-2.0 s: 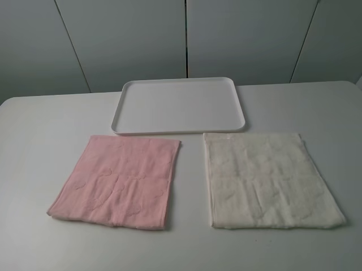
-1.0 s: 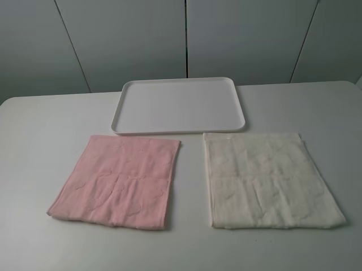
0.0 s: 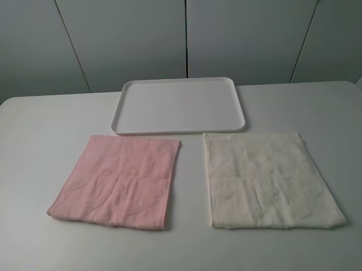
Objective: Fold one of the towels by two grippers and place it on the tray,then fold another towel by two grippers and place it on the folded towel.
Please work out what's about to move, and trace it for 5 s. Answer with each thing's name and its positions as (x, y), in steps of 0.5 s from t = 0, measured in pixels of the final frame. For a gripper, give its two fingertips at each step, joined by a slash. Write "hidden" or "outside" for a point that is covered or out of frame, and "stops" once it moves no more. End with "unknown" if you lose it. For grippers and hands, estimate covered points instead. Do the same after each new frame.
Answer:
left gripper: outside outside outside outside (52, 141)/(48, 148) (68, 181)/(61, 179) (60, 209)/(52, 203) (45, 220)/(39, 211) (61, 220)/(55, 209) (82, 217)/(75, 207) (133, 197)/(126, 186)
right gripper: outside outside outside outside (317, 120)/(322, 130) (267, 152)/(273, 159) (230, 198)/(229, 203) (204, 221)/(200, 230) (220, 204)/(217, 213) (242, 183)/(241, 191) (281, 176)/(281, 184)

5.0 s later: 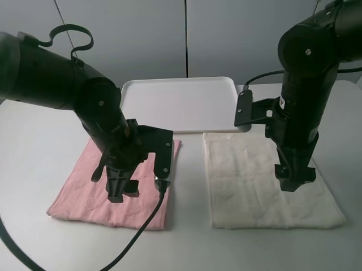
left gripper: (137, 195)/(130, 184) (165, 206)/(158, 192) (199, 220)/(193, 205) (219, 235)/(212, 216) (227, 248)/(219, 224) (230, 250)/(221, 224) (230, 249)/(221, 224) (229, 249)/(221, 224) (228, 248)/(220, 223) stops
right gripper: (284, 175)/(284, 183) (337, 206)/(333, 227) (343, 202)/(337, 230) (346, 199)/(341, 231) (346, 197)/(342, 229) (346, 201)/(342, 234) (345, 218)/(347, 252) (343, 219)/(345, 253) (344, 214)/(344, 249) (342, 215)/(341, 252) (336, 214)/(336, 248)

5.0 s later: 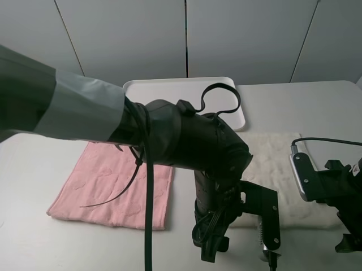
cream towel: (268, 182) (268, 182) (268, 182) (268, 182) (268, 182) (268, 182) (270, 182) (270, 182) (269, 182) (268, 180) (265, 170)
left gripper: (226, 246)/(218, 222) (226, 246)/(218, 222) (226, 246)/(218, 222) (226, 246)/(218, 222) (226, 246)/(218, 222) (226, 246)/(219, 221) (227, 245)/(219, 221) (229, 242)/(221, 219) (226, 229)/(222, 219) (223, 219)/(222, 216) (220, 197)/(218, 193)
right gripper: (337, 214)/(337, 250) (326, 211)/(327, 228) (320, 204)/(327, 227) (323, 212)/(335, 241) (322, 210)/(332, 236) (322, 212)/(330, 231) (325, 216)/(326, 223) (325, 216)/(327, 223) (323, 215)/(325, 222) (319, 210)/(320, 218) (317, 195)/(318, 201)

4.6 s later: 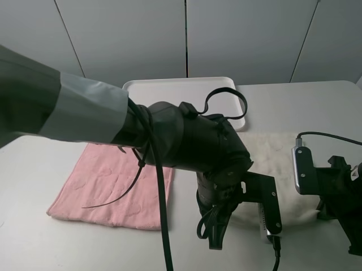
cream towel: (268, 179) (263, 167) (260, 158) (259, 155) (258, 153) stops
left gripper: (223, 217)/(222, 214) (218, 188)/(217, 185) (214, 164)/(213, 161) (212, 155)/(210, 152) (209, 146)/(207, 143) (208, 146)/(199, 142) (208, 150)/(189, 145) (208, 154)/(179, 148) (207, 153)/(178, 148) (210, 154)/(180, 150) (209, 155)/(181, 151)
right gripper: (317, 209)/(318, 217) (316, 190)/(317, 195) (313, 172)/(314, 176) (301, 158)/(303, 163) (288, 143)/(292, 150) (287, 140)/(301, 144) (290, 142)/(319, 141) (294, 143)/(336, 138) (291, 146)/(333, 141) (289, 150)/(329, 144) (291, 153)/(331, 148)

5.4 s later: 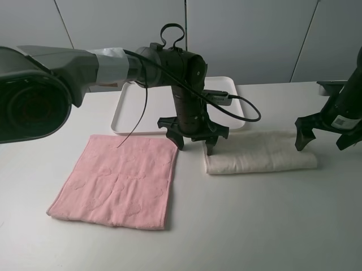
cream towel: (259, 152) (258, 152) (258, 153) (257, 153) (257, 153) (253, 153) (243, 152) (231, 152) (227, 151) (224, 150) (224, 150)
left gripper: (209, 155)/(181, 150) (209, 155)/(181, 150) (209, 156)/(181, 150) (209, 156)/(181, 150) (209, 156)/(181, 150) (209, 156)/(181, 150) (208, 156)/(180, 150) (203, 155)/(176, 150) (203, 155)/(175, 150) (203, 155)/(175, 150) (200, 125)/(173, 122)
right gripper: (299, 150)/(340, 150) (290, 158)/(328, 154) (288, 159)/(318, 156) (289, 159)/(298, 155) (291, 158)/(295, 154) (283, 150)/(287, 147) (263, 141)/(266, 139) (246, 140)/(249, 139) (236, 140)/(239, 141) (225, 145)/(228, 146) (216, 138)/(224, 145)

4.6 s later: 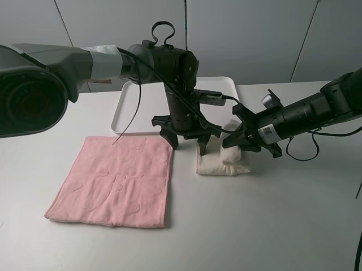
cream towel: (224, 150) (224, 150) (223, 150) (223, 150) (223, 150) (223, 150) (223, 151) (221, 143) (191, 89) (156, 55) (158, 71)
left gripper: (203, 155)/(175, 150) (200, 121)/(173, 118) (198, 89)/(171, 88) (190, 84)/(163, 80) (174, 84)/(148, 77) (144, 106)/(115, 96) (121, 146)/(93, 133) (104, 137)/(75, 126) (89, 130)/(57, 122) (87, 126)/(55, 118) (87, 126)/(55, 117)
right gripper: (223, 146)/(227, 147) (215, 137)/(224, 145) (209, 127)/(222, 142) (222, 120)/(238, 138) (241, 124)/(261, 143) (229, 135)/(249, 149) (232, 147)/(237, 151) (232, 135)/(236, 137) (200, 77)/(203, 80) (168, 43)/(171, 45) (166, 59)/(175, 66)

